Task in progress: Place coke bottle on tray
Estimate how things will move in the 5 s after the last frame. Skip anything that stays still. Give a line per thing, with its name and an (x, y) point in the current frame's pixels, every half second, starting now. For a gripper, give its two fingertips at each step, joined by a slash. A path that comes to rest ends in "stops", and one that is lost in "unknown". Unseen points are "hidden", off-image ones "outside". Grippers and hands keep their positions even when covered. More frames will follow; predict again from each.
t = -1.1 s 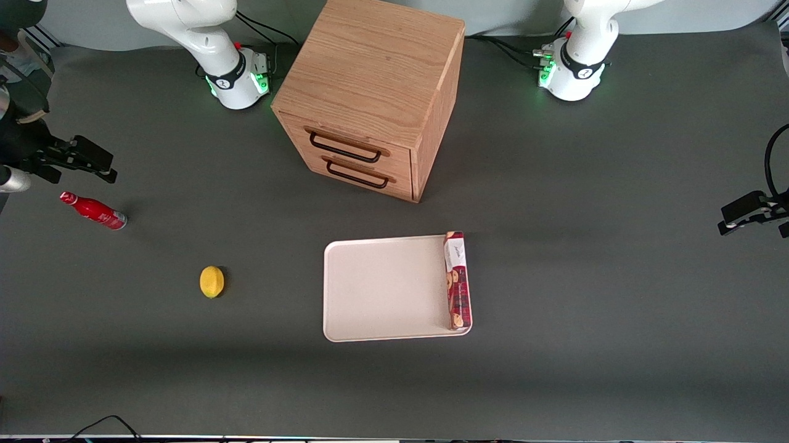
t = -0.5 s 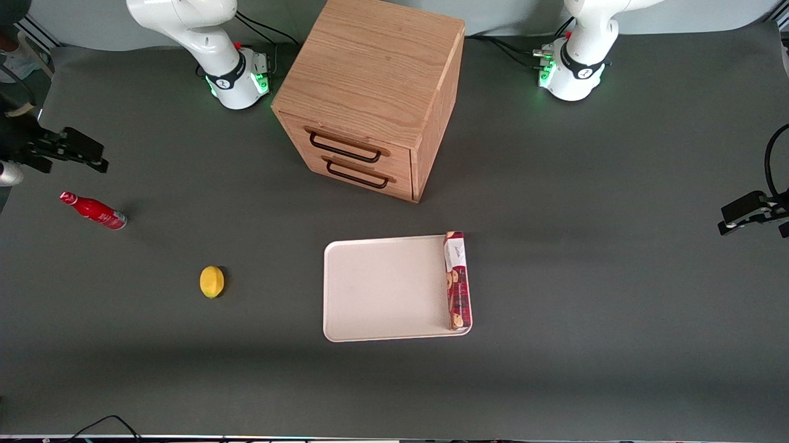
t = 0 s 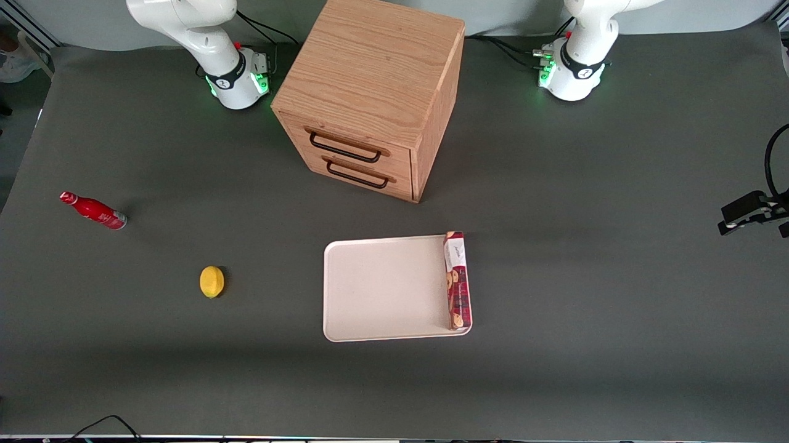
red coke bottle: (95, 212) (95, 212) (95, 212) (95, 212) (95, 212) (96, 213) (69, 216) (74, 219) (218, 237) (298, 262) (329, 270)
left gripper: outside outside (78, 190)/(76, 177) (79, 195)/(77, 181) (73, 201)/(76, 191) (71, 203)/(76, 196) (37, 206)/(42, 198) (34, 203)/(41, 192) (189, 226)/(196, 215) (283, 257)/(289, 249) (323, 271)/(327, 262)

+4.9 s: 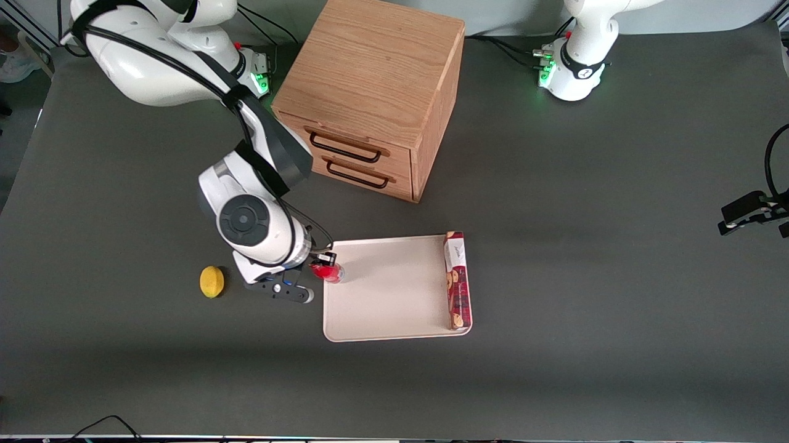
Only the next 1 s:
left gripper: (320, 272)/(324, 263) (330, 267)/(334, 259) (245, 235)/(250, 219)

